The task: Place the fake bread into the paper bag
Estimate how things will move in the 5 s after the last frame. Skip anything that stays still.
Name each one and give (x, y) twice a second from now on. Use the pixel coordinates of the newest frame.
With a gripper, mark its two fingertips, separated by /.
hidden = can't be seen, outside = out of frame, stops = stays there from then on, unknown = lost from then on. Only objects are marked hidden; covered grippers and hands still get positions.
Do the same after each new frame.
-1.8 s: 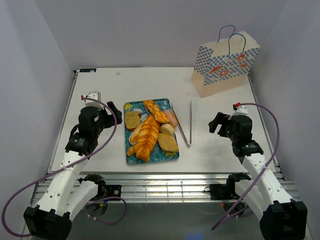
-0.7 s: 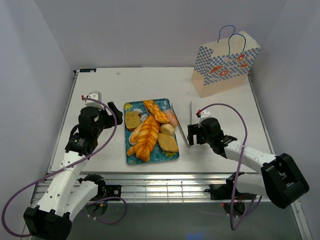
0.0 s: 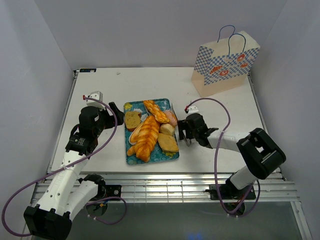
metal tongs: (185, 125) (185, 125) (189, 124) (193, 123) (189, 124) (181, 128) (174, 128) (173, 126) (175, 122) (185, 111) (203, 93)
small braided bread: (157, 112) (157, 112) (157, 112) (157, 112) (157, 112) (157, 112) (156, 112) (156, 110) (156, 103) (167, 85) (189, 63)
robot's right gripper: (180, 133)/(194, 130) (178, 127)/(192, 125) (182, 128)/(191, 127) (188, 121)/(199, 120) (187, 125)/(196, 122) (177, 139)/(185, 131) (174, 139)/(182, 131) (176, 134)/(178, 132) (176, 127)/(178, 125) (183, 118)/(186, 116) (209, 85)/(213, 85)

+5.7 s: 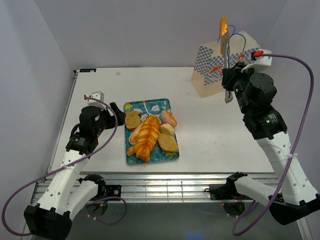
metal tongs: (227, 67) (232, 71) (230, 73) (230, 70) (230, 65) (232, 61) (233, 57) (234, 55) (230, 56) (232, 56) (227, 51)
small braided bread: (223, 35) (225, 46) (222, 51) (220, 49) (219, 46) (217, 44) (211, 48) stops
robot's right gripper: (225, 69)/(228, 70) (229, 72)/(232, 73) (228, 74)/(230, 75) (227, 68)/(230, 69) (227, 65)/(231, 66) (229, 61)/(234, 63) (230, 57)/(235, 60) (230, 56)/(235, 59) (227, 57)/(229, 58) (230, 57)/(231, 58) (224, 52)/(225, 53)

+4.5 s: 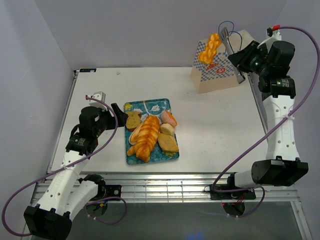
metal tongs: (232, 56) (227, 51) (226, 54) (227, 63) (228, 59) (224, 69) (194, 110) (188, 139) (195, 148) (197, 154) (194, 158)
robot's right gripper: (230, 57)/(232, 57) (224, 52)/(225, 52) (224, 57)/(225, 58) (225, 66)/(227, 67) (227, 57)/(229, 57) (221, 72)/(224, 73) (192, 112)/(196, 111) (186, 143)/(191, 140) (193, 152)/(199, 148) (194, 159)/(200, 157) (192, 162)/(197, 161)

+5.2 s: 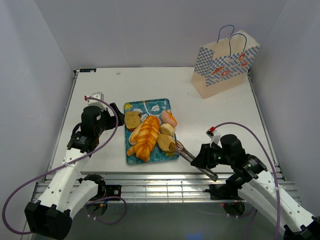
metal tongs: (193, 160) (195, 154) (204, 133) (213, 100) (222, 78) (231, 67) (233, 65) stops
plain bread slice: (166, 143) (167, 137) (176, 109) (197, 68) (213, 49) (223, 46) (225, 42) (225, 41) (225, 45) (224, 49) hidden
robot's right gripper: (191, 163)/(195, 162) (193, 158)/(195, 157) (202, 137)/(205, 136) (213, 96)/(217, 96) (227, 67)/(230, 68) (229, 68)/(232, 69) (232, 65)/(234, 67) (231, 64)/(235, 66) (232, 66)/(236, 69) (232, 65)/(238, 69) (233, 64)/(239, 68)

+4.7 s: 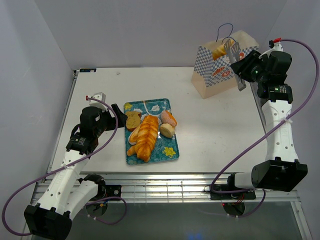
metal tongs: (235, 64) (235, 64) (228, 83) (218, 98) (202, 115) (185, 139) (184, 142) (185, 141) (184, 142) (186, 149) (187, 150)
robot's left gripper: (112, 118)/(126, 116) (112, 118)/(127, 116) (112, 118)/(127, 116) (107, 118)/(123, 114) (102, 121)/(118, 115) (101, 122)/(116, 115) (102, 122)/(117, 116) (103, 122)/(118, 116) stops
robot's right gripper: (232, 65)/(238, 68) (232, 64)/(238, 68) (225, 84)/(230, 86) (213, 102)/(218, 103) (202, 116)/(207, 115) (182, 142)/(188, 138) (182, 145)/(188, 142) (184, 142)/(190, 139) (181, 146)/(187, 142) (184, 153)/(189, 149) (185, 153)/(191, 149)

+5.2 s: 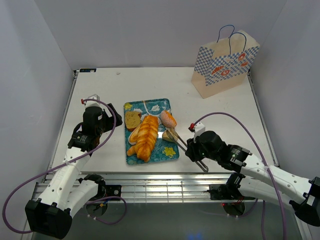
metal tongs: (187, 151) (186, 149) (193, 130) (211, 92) (221, 65) (219, 61) (220, 63) (223, 60) (225, 59) (225, 61) (221, 66)
pale round bun: (170, 136) (171, 133) (184, 112) (209, 71) (220, 44) (214, 44) (215, 47) (218, 44) (221, 42) (222, 46) (220, 48)
robot's right gripper: (186, 153)/(190, 150) (185, 155)/(188, 154) (184, 137)/(186, 136) (204, 97)/(206, 97) (220, 64)/(222, 64) (220, 62)/(221, 63) (219, 65)/(221, 66) (223, 59)/(224, 59) (224, 60)/(226, 60) (224, 63)/(225, 63) (220, 68)/(221, 69)

